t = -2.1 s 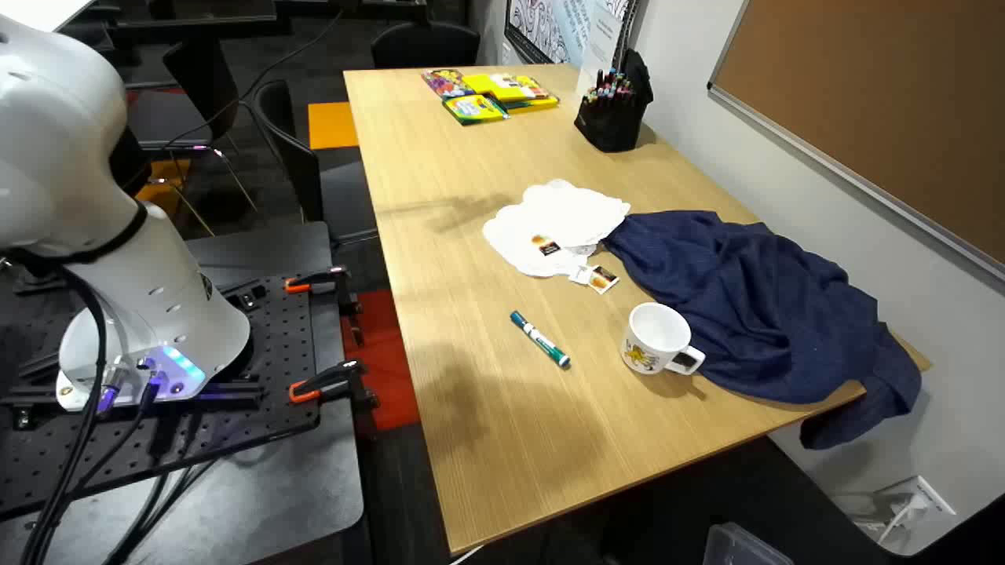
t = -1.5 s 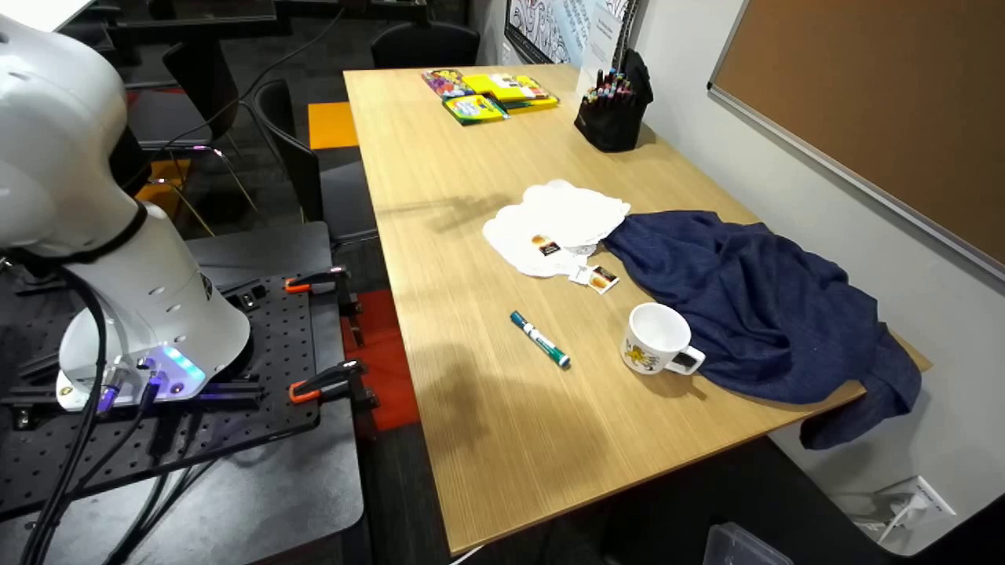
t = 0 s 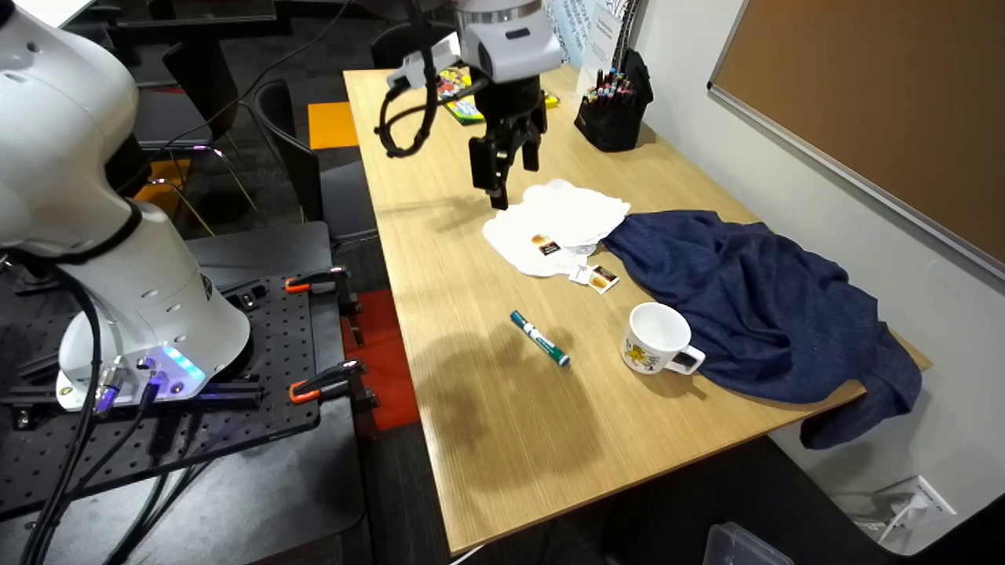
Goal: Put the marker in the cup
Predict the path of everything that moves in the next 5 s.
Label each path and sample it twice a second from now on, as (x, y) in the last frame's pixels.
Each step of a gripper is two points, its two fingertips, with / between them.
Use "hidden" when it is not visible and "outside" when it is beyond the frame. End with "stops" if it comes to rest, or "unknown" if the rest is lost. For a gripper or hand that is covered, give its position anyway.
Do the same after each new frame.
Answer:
green marker: (540, 339) (540, 339) (540, 339) (540, 339) (540, 339) (540, 339) (540, 339) (542, 329) (541, 295) (538, 244) (544, 214)
gripper: (505, 206)/(532, 170) (495, 273)/(530, 240) (498, 291)/(534, 258) (508, 295)/(544, 262) (512, 319)/(551, 290) (519, 337)/(558, 313) (527, 347)/(558, 329) (540, 346)/(548, 341) (539, 295)/(544, 289) (524, 237)/(526, 230) (558, 223)/(555, 216)

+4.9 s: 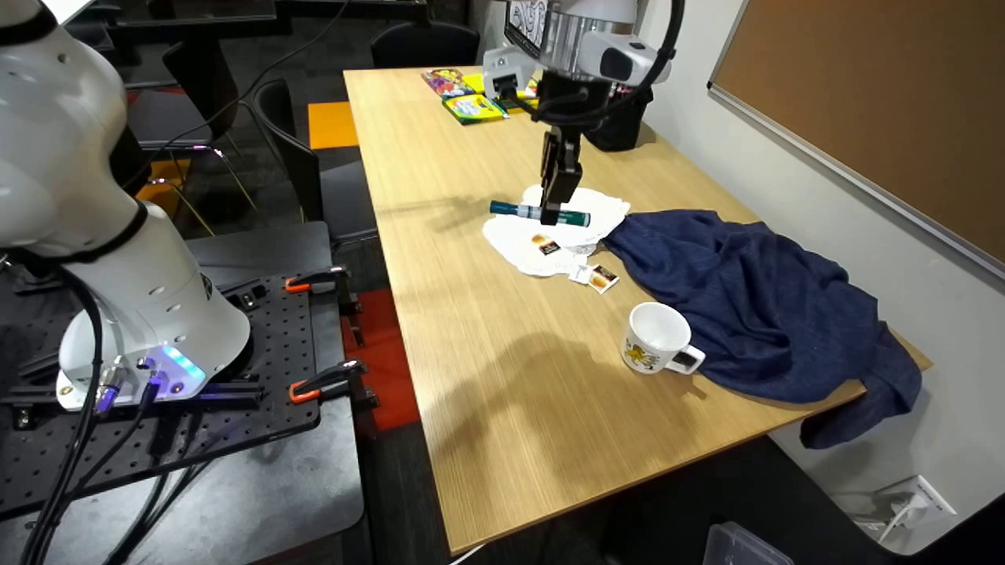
green marker: (540, 213) (554, 217) (572, 222) (606, 232) (639, 241) (674, 253) (670, 278) (665, 288) (671, 292) (674, 300) (673, 314)
gripper: (550, 224)/(548, 217) (564, 228)/(560, 221) (586, 228)/(583, 222) (615, 238)/(617, 233) (641, 248)/(647, 243) (675, 258)/(684, 253) (665, 290)/(675, 285) (659, 297)/(669, 294) (668, 298)/(677, 295) (678, 298)/(695, 291) (669, 291)/(703, 277)

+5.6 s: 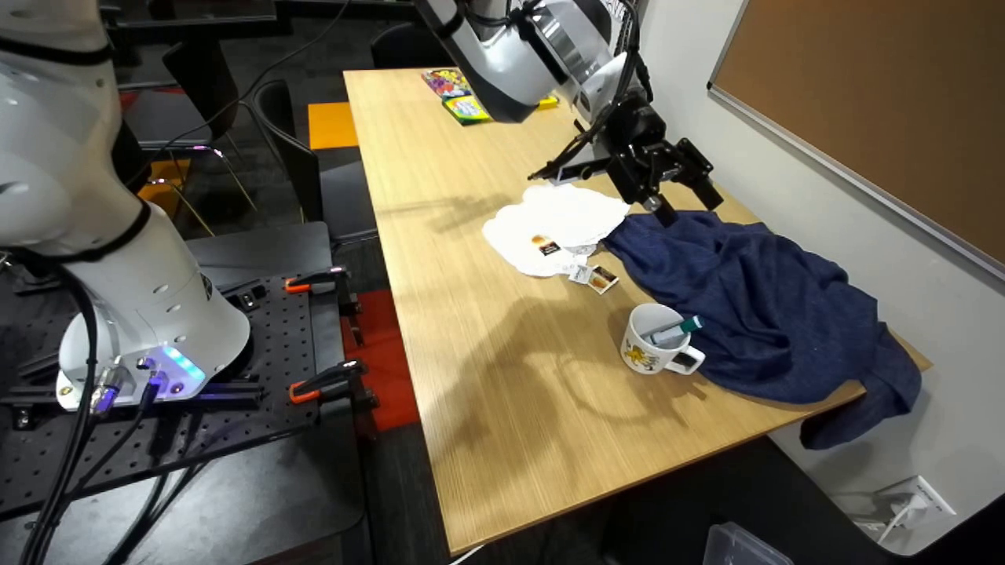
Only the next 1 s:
gripper: (674, 222)/(713, 206) (646, 181)/(687, 165) (630, 173)/(668, 158)

